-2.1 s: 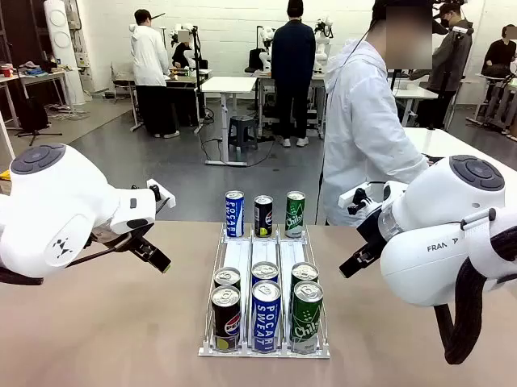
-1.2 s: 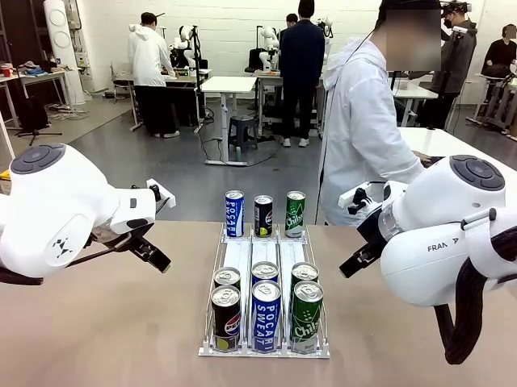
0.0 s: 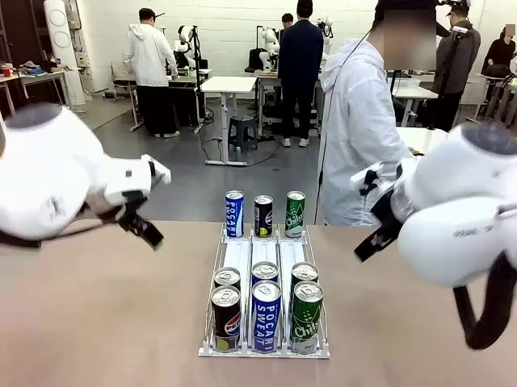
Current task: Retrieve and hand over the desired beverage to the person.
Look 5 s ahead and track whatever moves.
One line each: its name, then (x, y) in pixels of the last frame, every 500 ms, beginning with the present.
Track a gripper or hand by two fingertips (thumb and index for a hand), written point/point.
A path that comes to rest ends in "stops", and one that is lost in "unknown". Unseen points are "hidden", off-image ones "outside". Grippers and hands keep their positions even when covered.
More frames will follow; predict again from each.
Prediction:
black serving tray: hidden (443, 173) (433, 174) (416, 174) (398, 174) (380, 174) (358, 167) (313, 157) (275, 154) (272, 157) (269, 160)
hand on the left: outside (458, 186)/(455, 194) (446, 183)/(443, 193) (418, 179)/(416, 190) (379, 175)/(378, 185) (340, 170)/(341, 179) (306, 159)/(308, 168) (261, 143)/(261, 152) (227, 140)/(227, 149) (216, 143)/(219, 151) (205, 145)/(210, 153)
hand on the right: (416, 152)/(420, 158) (410, 150)/(412, 156) (405, 149)/(403, 155) (405, 152)/(401, 157) (409, 157)/(405, 164) (413, 162)/(409, 170) (406, 162)/(399, 168) (362, 152)/(358, 160) (332, 150)/(326, 156) (335, 150)/(329, 156) (338, 151)/(332, 156)
robot's left gripper: (159, 247)/(133, 229) (149, 155)/(120, 137) (147, 146)/(118, 129) (87, 132)/(72, 136) (10, 137)/(1, 153) outside stops
robot's right gripper: (390, 238)/(361, 257) (445, 148)/(403, 170) (440, 148)/(400, 170) (482, 179)/(479, 183) outside outside outside stops

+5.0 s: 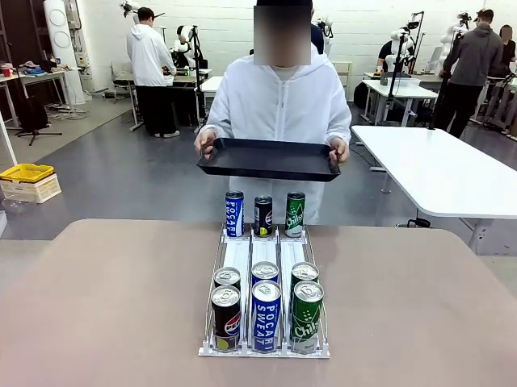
black serving tray: (269, 160) (260, 164) (260, 167) (263, 166) (267, 164) stops
short black Pepsi can: (263, 216) (263, 216) (263, 216) (263, 216) (263, 216) (263, 216) (263, 216) (264, 215) (265, 183) (267, 146) (268, 149)
hand on the left: (205, 145)/(210, 153) (191, 148)/(197, 156) (189, 151)/(196, 159) (194, 147)/(197, 159) (200, 141)/(199, 158) (207, 135)/(200, 157) (260, 181)/(247, 191) (273, 193)/(258, 200) (274, 162)/(258, 169) (275, 124)/(258, 131) (277, 126)/(260, 134)
hand on the right: (338, 151)/(332, 156) (329, 153)/(322, 159) (328, 155)/(322, 162) (327, 156)/(324, 163) (326, 156)/(327, 164) (325, 156)/(330, 164) stops

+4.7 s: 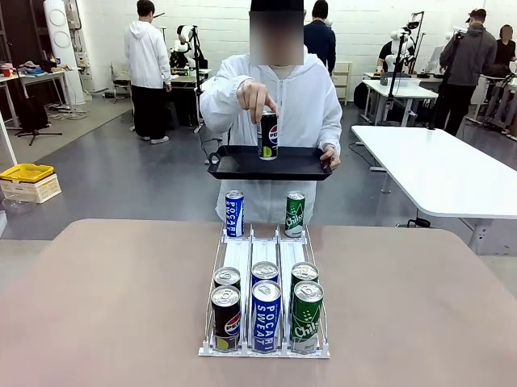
short black Pepsi can: (267, 135) (269, 158) (266, 206) (264, 215) stops
hand on the left: (276, 112)/(258, 120) (278, 135)/(262, 143) (275, 187)/(260, 195) (273, 193)/(257, 202) (233, 176)/(225, 186) (208, 164)/(204, 175) (205, 163)/(201, 173) (206, 161)/(204, 171) (209, 157)/(208, 167) outside outside
robot's left gripper: outside outside outside (127, 203)/(89, 202) (181, 206)/(130, 211) (181, 207)/(129, 213) (184, 215)/(132, 219) (218, 285)/(162, 276) (228, 297)/(174, 298) (240, 299)/(191, 296) (245, 297)/(200, 291)

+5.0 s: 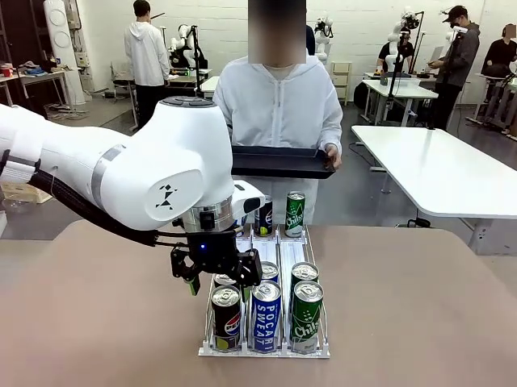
black serving tray: (273, 162) (274, 161) (274, 161) (274, 161) (274, 162) (273, 162) (273, 162) (272, 161) (270, 161) (267, 160) (265, 178)
black Pepsi can: (226, 318) (226, 318) (226, 318) (226, 318) (226, 318) (225, 318) (225, 314) (210, 275) (209, 224) (224, 179) (223, 181)
black Pepsi can: (228, 297) (228, 297) (228, 297) (228, 297) (228, 297) (228, 297) (228, 298) (226, 311) (225, 318) stops
hand on the left: outside outside outside outside outside outside outside outside outside (199, 145)/(197, 157) (194, 158)/(190, 177)
hand on the right: (328, 156)/(331, 165) (329, 154)/(332, 165) (329, 154)/(332, 164) (330, 154)/(332, 164) (330, 154)/(332, 165) (329, 155)/(332, 165) (328, 154)/(332, 165) (327, 154)/(332, 164) (329, 151)/(332, 163) (333, 147)/(333, 160) (334, 159)/(337, 178)
robot's left gripper: (245, 297)/(200, 291) (244, 300)/(200, 292) (244, 299)/(199, 293) (243, 300)/(197, 296) (241, 302)/(200, 300) (240, 302)/(210, 300) (239, 302)/(211, 302) (236, 275)/(201, 271) (223, 191)/(189, 184) (239, 166)/(214, 158) (239, 169)/(214, 161)

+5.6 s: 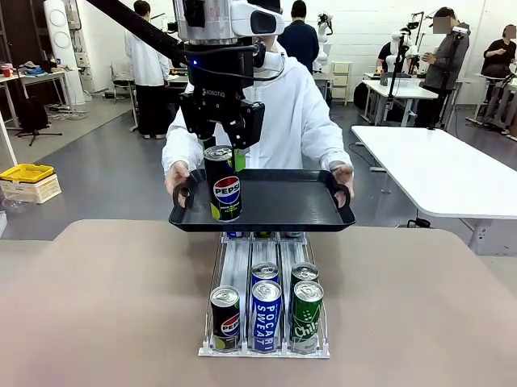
black serving tray: (262, 201) (263, 202) (264, 203) (265, 204) (266, 203) (269, 202) (272, 199) (273, 189) (274, 180) (278, 160) (277, 155)
black Pepsi can: (223, 184) (223, 184) (223, 185) (220, 170) (222, 166) (225, 174) (227, 176) (230, 167) (233, 158) (242, 141) (245, 138)
hand on the left: (187, 174)/(183, 200) (188, 175)/(184, 201) (189, 176)/(185, 202) (189, 174)/(185, 202) (191, 171)/(186, 199) (195, 171)/(190, 197) (198, 168)/(193, 193) (201, 160)/(196, 183) (204, 151)/(199, 174) (215, 137)/(211, 156) (220, 135)/(218, 150)
hand on the right: (336, 174)/(341, 198) (337, 175)/(342, 200) (338, 176)/(344, 201) (339, 176)/(345, 202) (342, 176)/(348, 202) (346, 176)/(352, 202) (347, 173)/(353, 198) (346, 166)/(352, 190) (345, 159)/(350, 181) (344, 146)/(349, 163) (338, 146)/(339, 158)
robot's left gripper: (239, 169)/(214, 161) (239, 170)/(214, 162) (239, 170)/(214, 162) (235, 156)/(213, 150) (232, 149)/(212, 145) (237, 166)/(218, 163) (241, 167)/(216, 161) (244, 166)/(212, 158) (228, 145)/(195, 134) (105, 157)/(80, 146) (98, 170)/(78, 164)

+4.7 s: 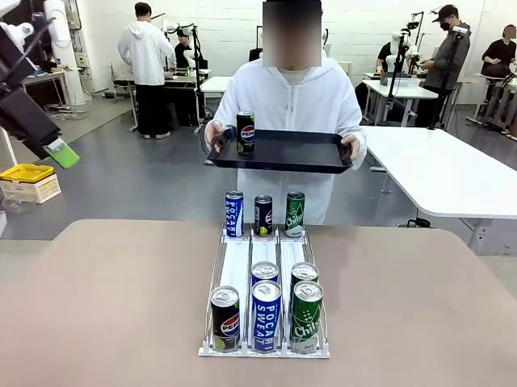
black serving tray: (279, 151) (275, 157) (274, 163) (272, 168) (273, 168) (275, 169) stops
black Pepsi can: (246, 133) (244, 141) (243, 148) (242, 155) (242, 154) (244, 156) stops
blue Pocari Sweat can: (234, 214) (234, 214) (234, 214) (234, 214) (234, 214) (234, 214) (234, 202) (232, 156) (234, 145) (237, 174) (240, 204)
hand on the left: (221, 131)/(217, 148) (220, 138)/(218, 152) (214, 149)/(215, 160) (208, 160)/(212, 168) (218, 151)/(208, 164) (246, 193)/(226, 200) (244, 181)/(224, 189) (244, 132)/(222, 139) (247, 121)/(225, 127) (250, 151)/(228, 159) (252, 184)/(232, 191)
hand on the right: (343, 141)/(348, 154) (334, 150)/(334, 160) (329, 155)/(331, 165) (324, 160)/(328, 170) stops
robot's left gripper: (75, 166)/(55, 158) (102, 170)/(82, 165) (96, 166)/(76, 161) (67, 146)/(53, 146) (13, 122)/(14, 132) stops

